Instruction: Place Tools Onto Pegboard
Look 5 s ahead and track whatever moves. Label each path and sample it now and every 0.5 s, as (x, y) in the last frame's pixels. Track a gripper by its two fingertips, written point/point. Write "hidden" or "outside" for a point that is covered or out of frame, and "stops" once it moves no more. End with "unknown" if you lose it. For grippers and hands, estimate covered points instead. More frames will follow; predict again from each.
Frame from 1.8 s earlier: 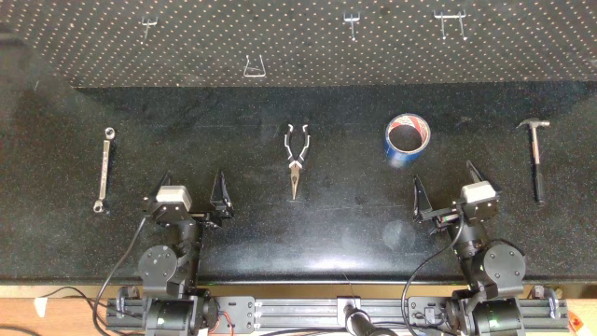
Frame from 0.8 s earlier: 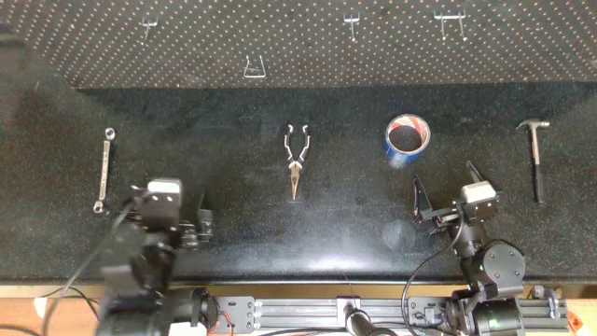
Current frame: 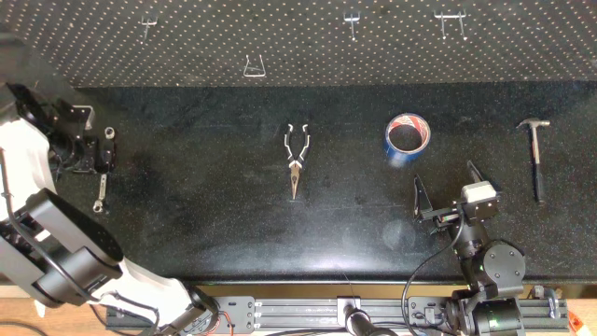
silver wrench: (104, 170) (104, 170) (104, 170) (70, 134) (90, 105) (127, 95) (154, 84) (155, 86) (162, 65) (160, 54) (169, 54)
left gripper: (76, 164)/(119, 161) (95, 163)/(127, 161) (102, 165)/(109, 165) (67, 128)/(75, 128) (85, 100)/(94, 100) (122, 91)/(130, 90) (148, 80)/(157, 79) (150, 82)/(159, 81) (158, 63)/(166, 62) (144, 91)/(190, 89) (216, 135)/(264, 132)

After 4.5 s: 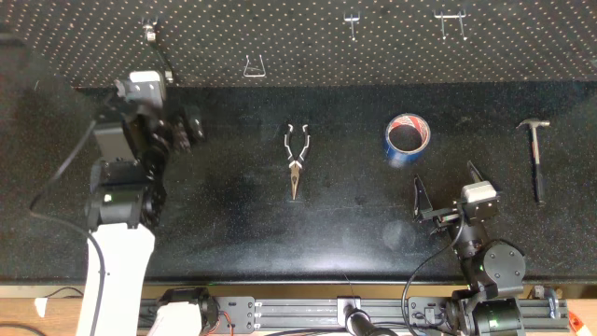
black and white needle-nose pliers: (297, 160) (297, 160) (297, 160) (297, 160) (297, 160) (297, 160) (296, 160) (296, 160) (273, 155) (237, 105) (232, 73)
left gripper: (144, 91)/(190, 89) (216, 135)/(264, 132) (237, 138)/(281, 136) (257, 142)/(299, 140) (277, 145)/(316, 145) (278, 146)/(315, 146) (283, 146)/(309, 146) (285, 146)/(305, 146) (260, 136)/(281, 135) (221, 83)/(245, 77) (215, 49)/(240, 42)

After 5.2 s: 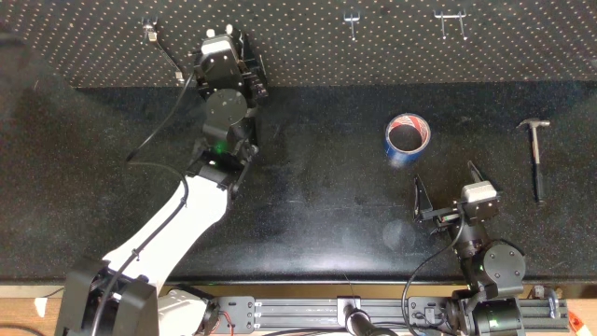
black and white needle-nose pliers: (233, 63) (239, 59) (244, 62) (252, 66) stops
left gripper: (216, 38)/(242, 32) (223, 35)/(247, 29) (229, 42)/(254, 37) (191, 78)/(241, 69) (154, 142)/(205, 134) (158, 170)/(208, 161) (161, 173)/(213, 167) stops
right gripper: (416, 174)/(469, 161) (416, 174)/(469, 161) (416, 174)/(469, 161) (416, 174)/(469, 161) (416, 174)/(469, 161) (416, 174)/(469, 161) (416, 174)/(469, 161) (418, 173)/(470, 161) (416, 167)/(467, 161) (386, 150)/(429, 149) (381, 146)/(410, 144)

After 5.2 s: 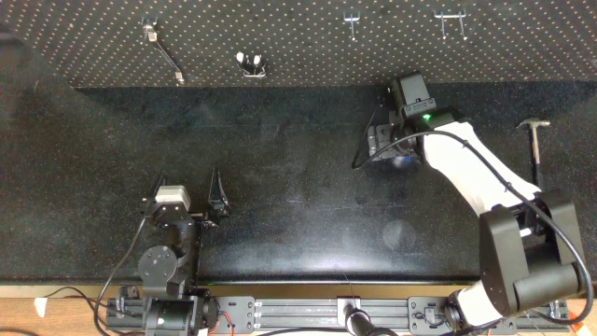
blue tape roll: (407, 138) (387, 95) (367, 52) (354, 30) (352, 36) stops
claw hammer with black grip: (536, 160) (536, 160) (536, 160) (536, 160) (536, 160) (536, 160) (524, 140) (480, 60) (448, 51) (448, 43) (448, 43)
right gripper: (379, 145)/(403, 143) (359, 106)/(379, 103) (339, 66)/(354, 63) (361, 82)/(386, 79) (447, 164)/(493, 162) (514, 175)/(549, 175) (520, 160)/(529, 160) (473, 100)/(485, 101) (430, 117)/(467, 114) (422, 163)/(473, 153) (421, 173)/(475, 159)

